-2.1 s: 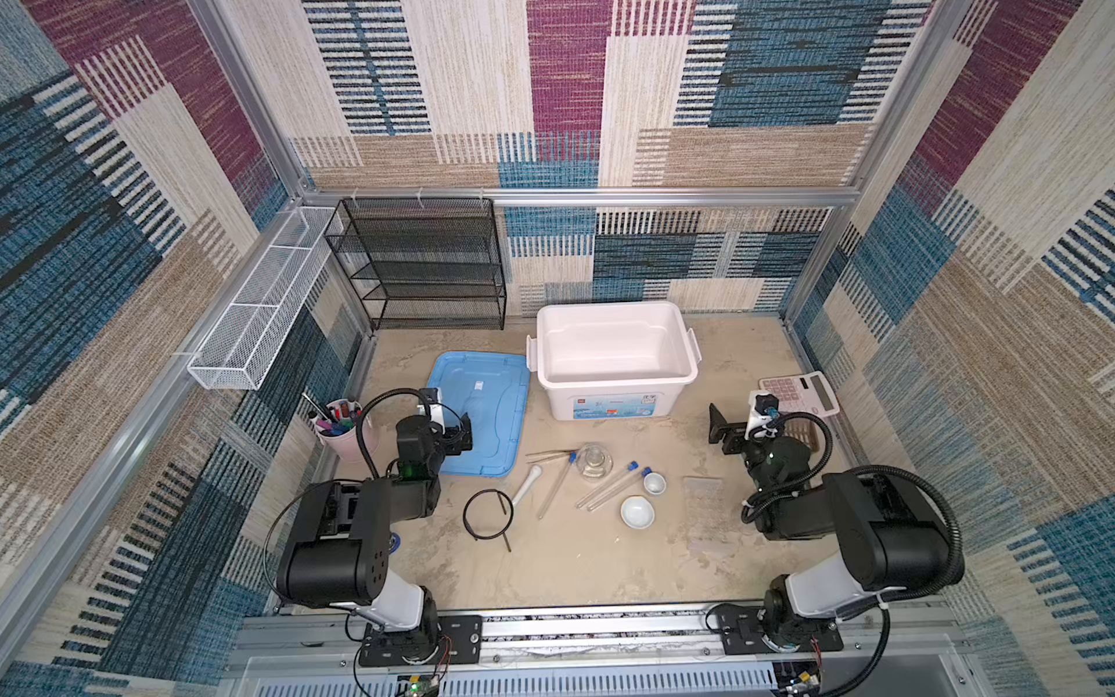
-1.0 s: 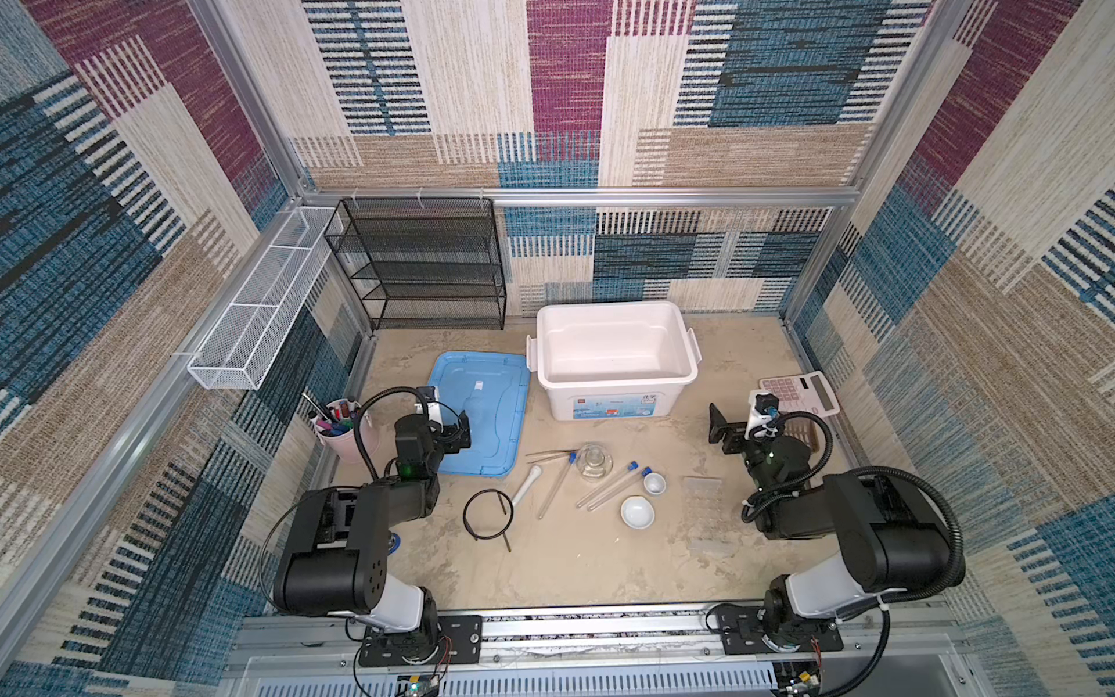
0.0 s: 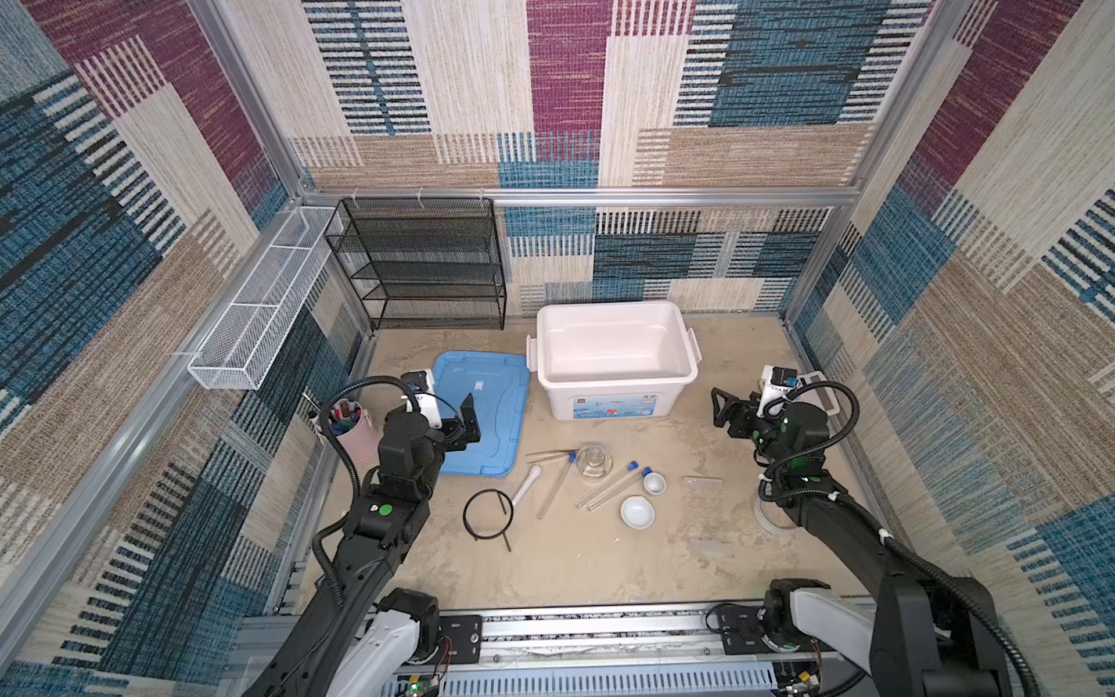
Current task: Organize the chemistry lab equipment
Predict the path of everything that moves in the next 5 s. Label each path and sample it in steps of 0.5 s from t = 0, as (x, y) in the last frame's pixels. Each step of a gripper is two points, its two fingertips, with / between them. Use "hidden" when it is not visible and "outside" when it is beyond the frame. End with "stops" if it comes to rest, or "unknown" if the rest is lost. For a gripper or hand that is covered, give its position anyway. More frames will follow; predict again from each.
robot's left gripper: (418, 401)/(469, 396) (500, 420)/(545, 435) (540, 454)/(570, 470) (553, 472)/(573, 482) (549, 477)/(566, 484) (552, 481)/(565, 486) (551, 484)/(562, 488) stops
robot's right gripper: (713, 391)/(750, 395) (706, 400)/(740, 404) (702, 406)/(734, 408) (701, 407)/(733, 409) (701, 410)/(733, 412) (700, 411)/(732, 414) (702, 412)/(733, 416) (703, 425)/(740, 438) (690, 449)/(732, 463) (680, 472)/(721, 484) (677, 486)/(719, 498)

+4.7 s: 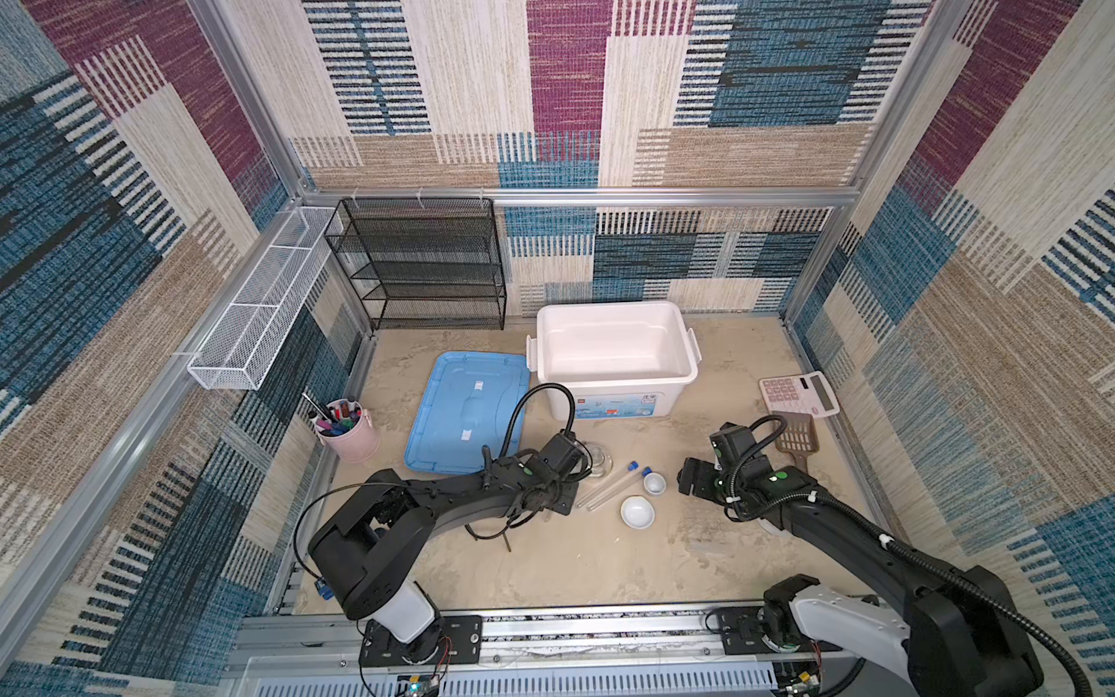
blue-capped test tube: (561, 486) (561, 486) (561, 484) (560, 481) (559, 478) (559, 474) (562, 462) (581, 455) (608, 458) (619, 457) (626, 455)
clear test tube rack: (706, 514) (704, 514) (693, 507) (699, 483) (701, 465) stops
robot's left gripper: (557, 490)/(563, 492) (557, 488)/(563, 491) (557, 487)/(563, 490) (556, 487)/(562, 489) (555, 487)/(561, 489) (556, 483)/(561, 485) (555, 470)/(561, 473) (579, 463)/(585, 466) (605, 467)/(610, 472) (619, 468)/(623, 474) (620, 469)/(625, 474)
robot's right gripper: (679, 477)/(720, 490) (675, 493)/(716, 503) (674, 485)/(708, 494) (685, 460)/(720, 465) (678, 436)/(710, 438) (674, 440)/(712, 442) (677, 419)/(717, 422) (648, 429)/(669, 425) (642, 439)/(651, 436) stops

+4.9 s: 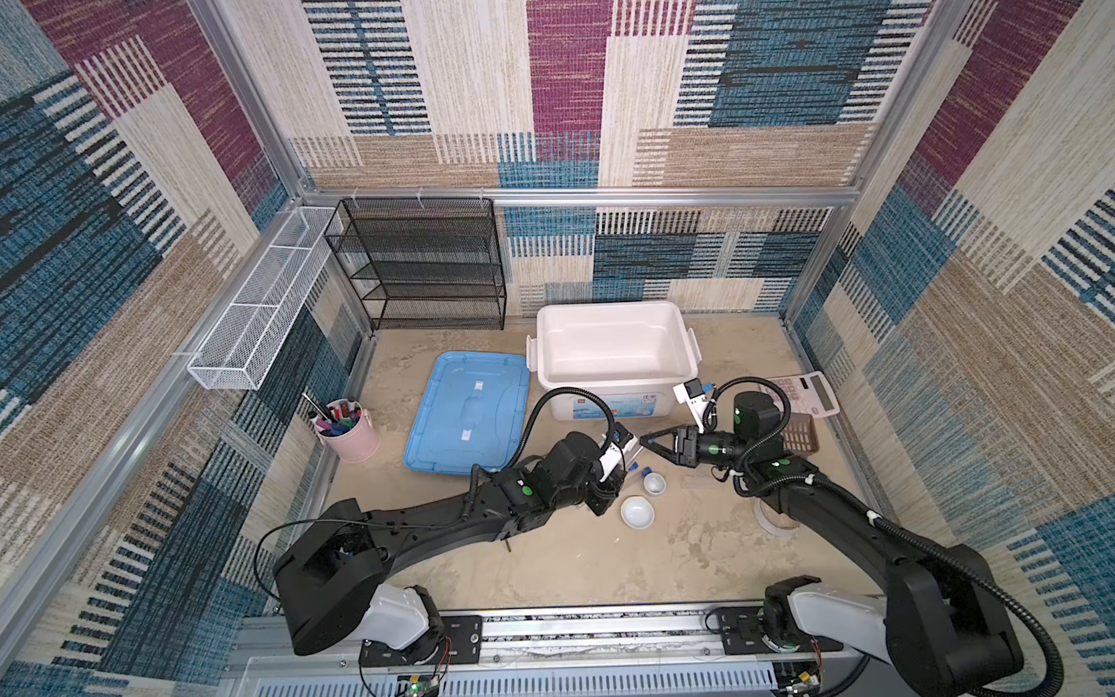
blue-capped test tube: (625, 455) (626, 455) (627, 455) (656, 447) (699, 437) (714, 435) (713, 434) (709, 434) (705, 433) stops
robot's left gripper: (620, 469)/(625, 474) (622, 467)/(627, 472) (623, 468)/(628, 473) (608, 458)/(631, 481) (588, 456)/(616, 479) (581, 469)/(605, 489) (573, 480)/(596, 499) stops
robot's right gripper: (640, 441)/(644, 440) (641, 443)/(644, 442) (642, 443)/(644, 442) (652, 432)/(655, 432) (688, 416)/(694, 416) (703, 410)/(711, 410) (705, 407)/(713, 408) (701, 406)/(709, 406) (697, 406)/(705, 406) stops

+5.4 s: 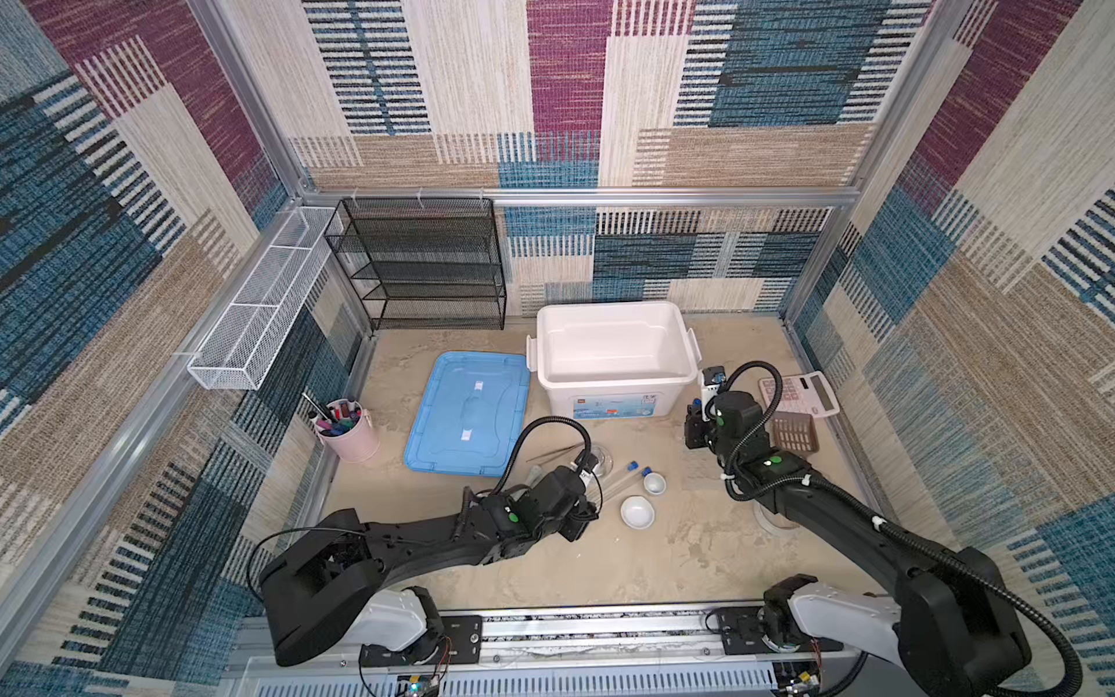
robot's left gripper: (569, 488)/(593, 506) (569, 489)/(593, 507) (570, 491)/(593, 509) (572, 490)/(595, 508) (578, 491)/(596, 505) (585, 491)/(598, 501) (589, 490)/(600, 498) (588, 496)/(597, 503) stops
robot's right gripper: (688, 408)/(697, 407) (687, 410)/(695, 409) (685, 413)/(695, 412) (682, 414)/(697, 412) (678, 412)/(701, 409) (680, 415)/(705, 413) (679, 415)/(711, 413) (680, 416)/(714, 415) (679, 416)/(716, 415) stops

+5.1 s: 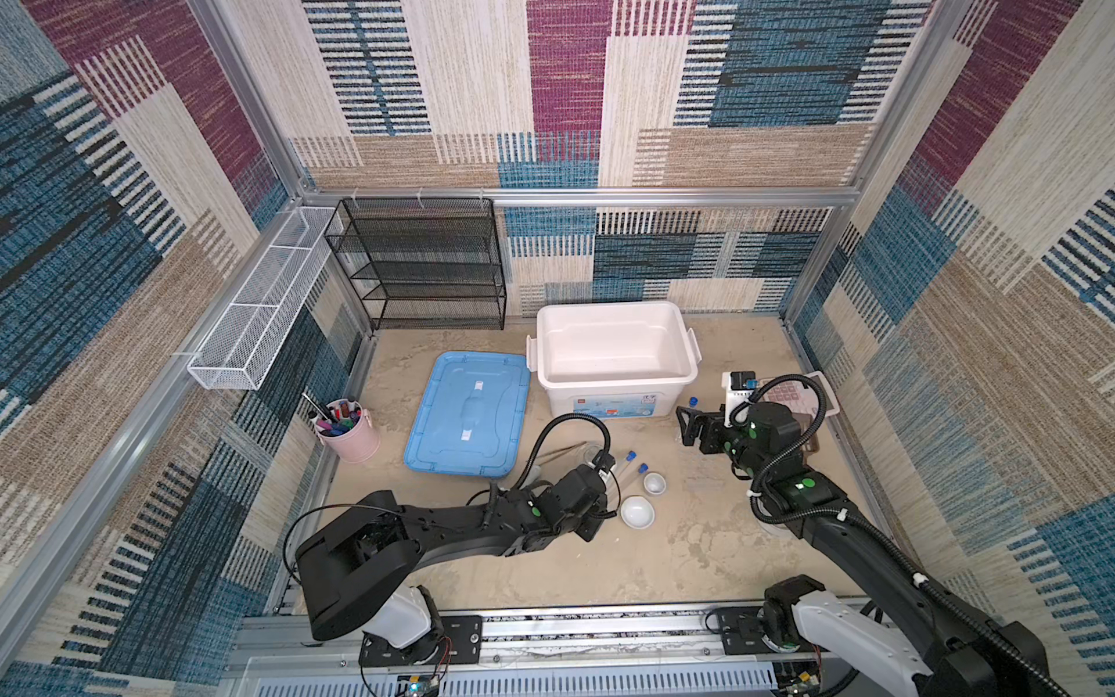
blue-capped test tube: (606, 481) (608, 469) (607, 461) (609, 457) (612, 459) (614, 460) (616, 460) (617, 460) (617, 460) (630, 447) (670, 443)
robot's left gripper: (594, 499)/(599, 503) (593, 490)/(599, 494) (591, 482)/(597, 486) (591, 480)/(597, 485) (596, 480)/(602, 485) (599, 479)/(604, 484) (599, 480)/(605, 485) (599, 481)/(605, 486) (601, 479)/(607, 484) (588, 469)/(615, 492) (583, 471)/(610, 493)
robot's right gripper: (678, 409)/(720, 408) (673, 405)/(709, 401) (653, 409)/(679, 399) (638, 425)/(652, 416) (633, 430)/(641, 426) (632, 432)/(637, 430) (632, 432)/(636, 430) (632, 435)/(635, 433) (633, 435)/(635, 434) (642, 424)/(645, 423) (675, 414)/(682, 413)

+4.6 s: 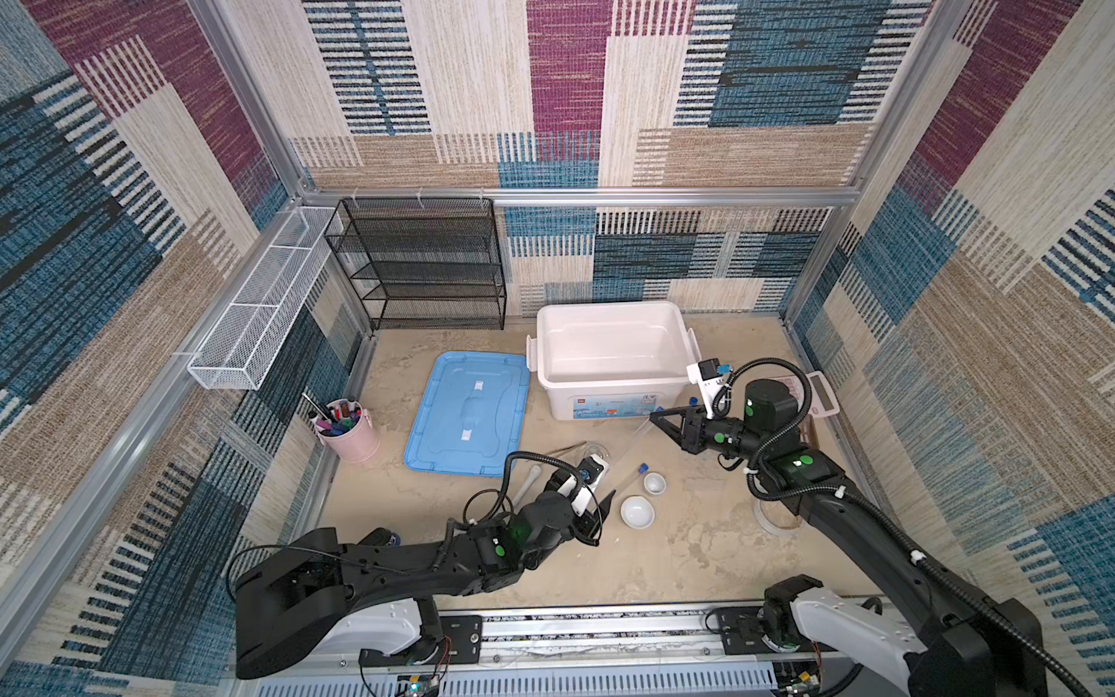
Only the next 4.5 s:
blue-capped test tube: (634, 443) (683, 443) (696, 450) (701, 453) (699, 453) (699, 453) (697, 453) hidden hidden hidden
robot's right gripper: (651, 416)/(655, 415) (681, 416)/(688, 416) (698, 417)/(706, 418) (698, 419)/(707, 419) (697, 420)/(706, 420) (695, 419)/(704, 419) (693, 424)/(701, 423) stops

